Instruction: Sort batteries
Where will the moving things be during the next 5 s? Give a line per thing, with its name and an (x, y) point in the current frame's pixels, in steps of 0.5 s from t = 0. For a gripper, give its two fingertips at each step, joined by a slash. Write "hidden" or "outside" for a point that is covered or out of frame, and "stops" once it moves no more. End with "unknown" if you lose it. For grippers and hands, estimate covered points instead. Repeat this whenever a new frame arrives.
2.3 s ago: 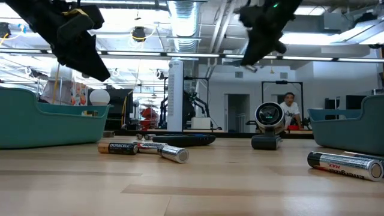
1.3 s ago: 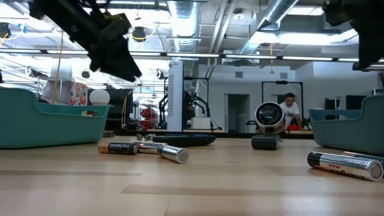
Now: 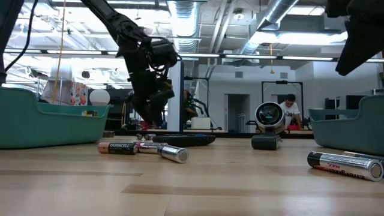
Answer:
silver and black battery: (150, 137) (150, 137) (150, 137) (150, 137) (150, 137) (150, 137) (150, 137) (151, 136) (190, 103) (228, 46) (279, 34)
robot's left gripper: (151, 126)/(158, 128) (150, 127)/(157, 128) (151, 127)/(158, 129) (151, 128)/(158, 129) (148, 129)/(155, 130) (148, 138)/(154, 140) (148, 142)/(152, 143) (152, 140)/(154, 141) (194, 104)/(195, 104) (233, 44)/(234, 41) (281, 35)/(283, 32)
robot's right gripper: (338, 73)/(342, 75) (335, 73)/(339, 75) (332, 71)/(336, 74) (332, 71)/(336, 74) (329, 70)/(333, 72) (329, 69)/(333, 72) (329, 69)/(333, 72) (326, 68)/(331, 71) (309, 41)/(311, 48) outside outside

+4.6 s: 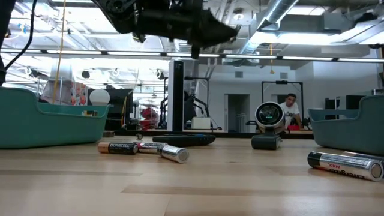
silver and black battery: (235, 34) (290, 34) (346, 52) (358, 59) hidden hidden hidden hidden hidden hidden hidden
robot's left gripper: (239, 36)/(239, 34) (298, 36)/(299, 33) (363, 57)/(366, 54) (355, 70)/(366, 61) (350, 70)/(360, 61) (337, 47)/(337, 47) (260, 40)/(260, 40) (170, 30)/(170, 30) (139, 34)/(139, 34) (132, 29)/(132, 29) (128, 22)/(128, 22)
robot's right gripper: outside outside outside outside outside outside outside outside/(250, 14) (194, 28)/(203, 45) (158, 94)/(177, 104) (165, 150)/(188, 149)

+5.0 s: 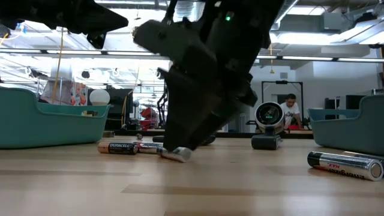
silver Energizer battery: (175, 154) (178, 152) (172, 151) (167, 151) (163, 152) (160, 152) (162, 151) (161, 109) (154, 49) hidden (295, 33)
robot's left gripper: (128, 22)/(128, 22) (129, 16)/(129, 16) (130, 13)/(130, 13) (130, 14)/(130, 14) (130, 14)/(130, 14) (130, 14)/(130, 14) (130, 14)/(130, 14) (130, 14)/(130, 14) (130, 14)/(130, 14) (130, 15)/(130, 15) (130, 21)/(130, 21)
robot's right gripper: (165, 150)/(188, 149) (180, 160)/(199, 154) (186, 165)/(197, 157) (170, 161)/(180, 151) (153, 162)/(163, 152) (157, 169)/(164, 164) (161, 169)/(163, 168) (156, 111)/(157, 111) (155, 2)/(156, 5) (214, 13)/(214, 15) (305, 32)/(305, 34)

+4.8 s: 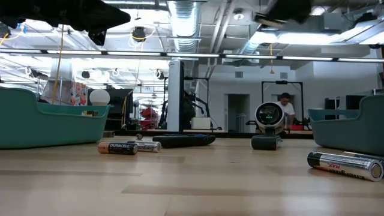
silver Energizer battery: (270, 22) (333, 49) hidden hidden hidden hidden hidden hidden hidden hidden hidden
robot's left gripper: (130, 18)/(130, 18) (133, 37)/(133, 37) (151, 67)/(151, 67) (162, 57)/(162, 57) (166, 60)/(166, 60) (164, 72)/(164, 72) (176, 93)/(176, 92) (196, 110)/(197, 109) (195, 109)/(195, 108) (172, 101)/(169, 100) (140, 119)/(132, 118)
robot's right gripper: (268, 21)/(268, 23) (339, 51)/(339, 52) (366, 72)/(366, 73) (365, 81)/(366, 81) (364, 85)/(368, 84) (292, 65)/(295, 69) (268, 53)/(269, 58) (276, 50)/(275, 56) (276, 49)/(275, 54) (274, 52)/(273, 56) (272, 52)/(272, 56)

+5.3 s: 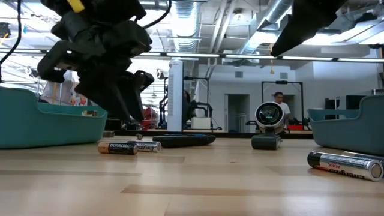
silver Energizer battery: (144, 146) (144, 146) (145, 146) (146, 146) (165, 117) (225, 69) (299, 57) (346, 80) hidden hidden hidden
robot's left gripper: (140, 122)/(127, 123) (145, 136)/(132, 139) (143, 154)/(130, 157) (136, 158)/(133, 159) (157, 125)/(155, 126) (222, 66)/(222, 65) (301, 56)/(303, 55) (347, 86)/(349, 85) (339, 87)/(348, 83) (283, 53)/(283, 53) (181, 40)/(181, 40)
robot's right gripper: (272, 52)/(272, 56) (271, 51)/(271, 55) (271, 51)/(271, 55) (271, 51)/(270, 55) (267, 49)/(267, 52) outside outside outside outside outside outside

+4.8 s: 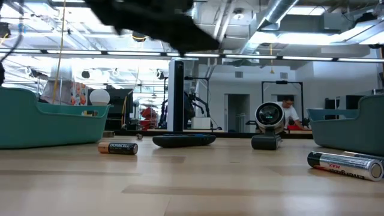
black and copper Duracell battery: (118, 148) (118, 148) (118, 148) (118, 148) (118, 148) (121, 147) (118, 145) (98, 79) (75, 70) (55, 93) hidden
robot's left gripper: (217, 46)/(217, 46) (147, 28)/(147, 28) (124, 21)/(124, 21) (115, 17)/(115, 17) (114, 17)/(114, 17) (114, 17)/(114, 17) (114, 17)/(114, 17) (114, 17)/(114, 17) (105, 5)/(105, 5) (99, 5)/(99, 5) (99, 8)/(99, 8)
robot's right gripper: outside (197, 6)/(201, 17) (139, 77)/(150, 83) (111, 138)/(125, 136) (116, 159)/(129, 156) (123, 159)/(126, 158) (115, 145)/(117, 145) (97, 80)/(99, 80) (75, 71)/(78, 72) (54, 87)/(60, 89) (53, 74)/(69, 78)

